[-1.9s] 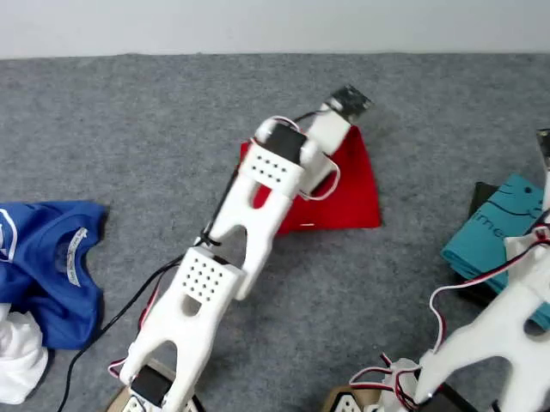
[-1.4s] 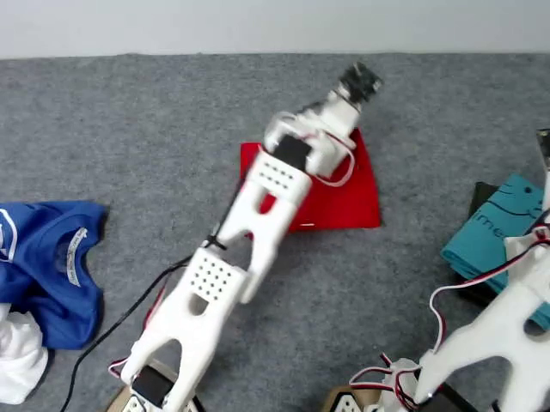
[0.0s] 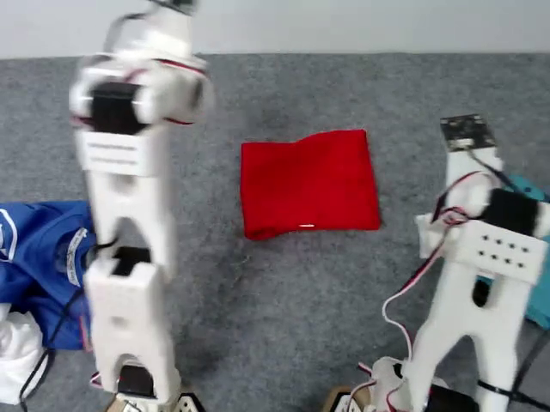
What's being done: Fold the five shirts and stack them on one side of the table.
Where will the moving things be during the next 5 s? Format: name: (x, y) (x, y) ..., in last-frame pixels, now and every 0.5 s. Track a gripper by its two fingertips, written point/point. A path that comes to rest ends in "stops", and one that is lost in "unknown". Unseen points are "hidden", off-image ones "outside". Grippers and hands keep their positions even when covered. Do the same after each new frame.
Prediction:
red shirt: (309, 184) (309, 184) (309, 184) (297, 191) (289, 204) (299, 241) (332, 237) (351, 224) (351, 224) (351, 224) (353, 218)
left gripper: (140, 124)/(174, 126) (0, 176)/(21, 167) outside outside outside outside outside (0, 322)/(26, 322) stops
right gripper: (444, 232)/(465, 234) (385, 208)/(410, 208) (355, 192)/(381, 191) (334, 201)/(358, 197) (319, 213)/(340, 207) (331, 240)/(345, 232) (372, 224)/(384, 216) (399, 200)/(425, 196) (376, 203)/(421, 210) (350, 219)/(400, 225) (362, 200)/(393, 202)

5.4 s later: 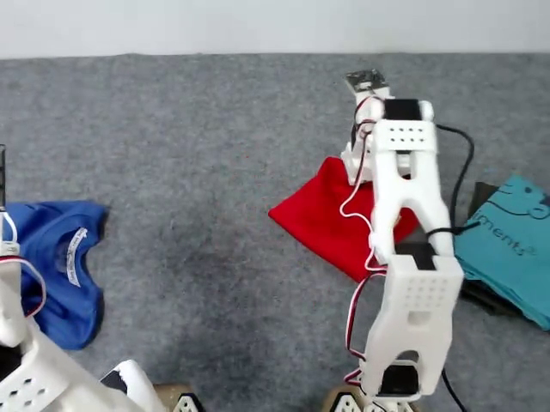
red shirt: (356, 214) (356, 214) (356, 214) (356, 214) (356, 214) (356, 213) (358, 211) (358, 210) (358, 210) (381, 204) (418, 193)
right gripper: (371, 185)/(387, 183) (385, 185)/(405, 184) (400, 184)/(422, 185) (387, 192)/(417, 190) (347, 202)/(384, 192) (357, 171)/(384, 166) (370, 163)/(397, 157) (365, 178)/(408, 177) (360, 198)/(407, 205) (384, 197)/(423, 206) (427, 182)/(454, 188)

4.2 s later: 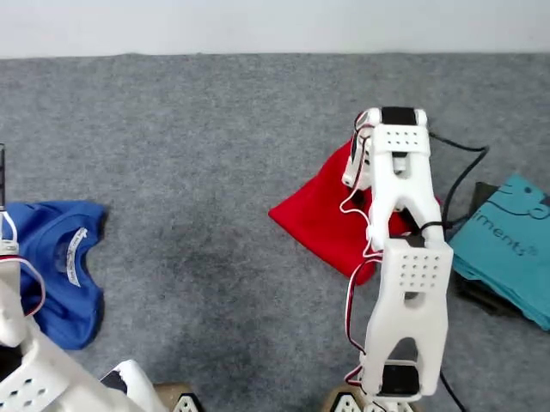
red shirt: (358, 210) (396, 199) (433, 189) (471, 178) (495, 213) (510, 234) stops
left gripper: (0, 324)/(26, 324) (0, 324)/(26, 324) (0, 324)/(26, 324) (0, 324)/(26, 324) (0, 324)/(26, 324) (0, 324)/(26, 324) (0, 324)/(27, 324) (11, 316)/(44, 313) (41, 307)/(89, 304) (56, 310)/(109, 316) (56, 287)/(65, 288)
right gripper: (359, 207)/(405, 216) (401, 191)/(435, 199) (443, 175)/(466, 181) (486, 160)/(497, 163) outside outside outside outside (511, 243)/(539, 252) (473, 262)/(496, 266) (472, 264)/(494, 269)

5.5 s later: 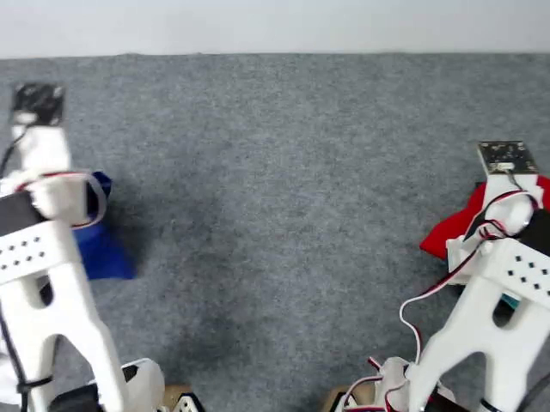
blue printed shirt: (57, 233) (156, 220) (178, 220) (190, 222) (189, 222) (189, 223) (202, 220) (219, 225) (227, 226) stops
left gripper: (79, 202)/(89, 200) (234, 179)/(244, 183) (228, 163)/(257, 164) (165, 144)/(206, 144) (96, 165)/(134, 161) (79, 177)/(116, 173) (94, 232)/(131, 239) (120, 265)/(154, 282) (131, 268)/(163, 283) (132, 254)/(164, 271) (183, 273)/(212, 292)
right gripper: (472, 264)/(494, 269) (472, 264)/(494, 269) (422, 258)/(445, 254) (354, 264)/(378, 248) (314, 270)/(339, 252) (314, 264)/(326, 256) (355, 211)/(363, 205) (378, 185)/(386, 179) (387, 181)/(394, 175) (392, 180)/(400, 174) (388, 182)/(396, 176)

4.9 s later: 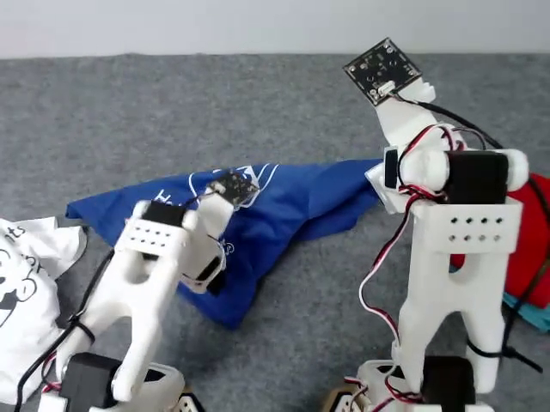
blue printed shirt: (230, 227) (231, 227) (233, 227) (232, 226) (231, 226) (237, 216) (261, 205) (281, 216) (272, 282) (269, 249) (259, 225)
left gripper: (187, 272)/(217, 292) (166, 275)/(195, 294) (144, 278)/(174, 296) (172, 291)/(193, 304) (211, 306)/(223, 313) (197, 275)/(207, 281) (118, 190)/(126, 197) (36, 129)/(42, 137) (11, 187)/(14, 199) (61, 184)/(68, 192) (87, 125)/(94, 133)
right gripper: (387, 182)/(394, 176) (393, 182)/(401, 176) (399, 182)/(407, 176) (398, 182)/(406, 176) (395, 182)/(403, 176) (403, 180)/(410, 174) (456, 145)/(463, 139) (513, 129)/(520, 121) (525, 180)/(535, 171) (441, 116)/(448, 109) (394, 91)/(401, 84)

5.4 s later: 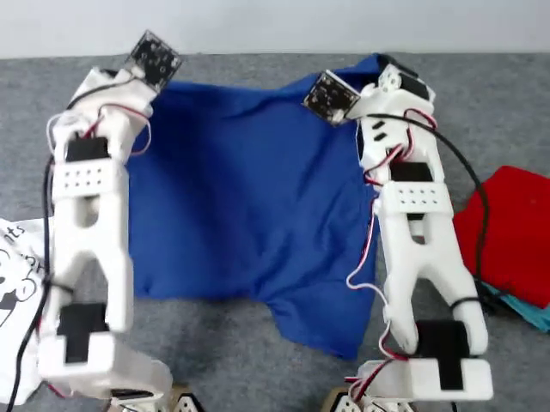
blue printed shirt: (253, 204) (257, 211) (259, 242) (258, 246) stops
left gripper: (106, 74)/(113, 81) (125, 99)/(131, 105) (134, 189)/(141, 194) (123, 204)/(132, 211) (108, 198)/(126, 217) (130, 188)/(153, 207) (230, 231)/(246, 255) (302, 287)/(309, 317) (310, 307)/(316, 328) (309, 291)/(313, 300) (303, 251)/(308, 258)
right gripper: (373, 63)/(380, 56) (372, 97)/(379, 90) (373, 226)/(381, 220) (359, 276)/(369, 269) (359, 281)/(377, 267) (377, 265)/(399, 249) (445, 254)/(469, 245) (504, 260)/(529, 260) (518, 264)/(542, 268) stops

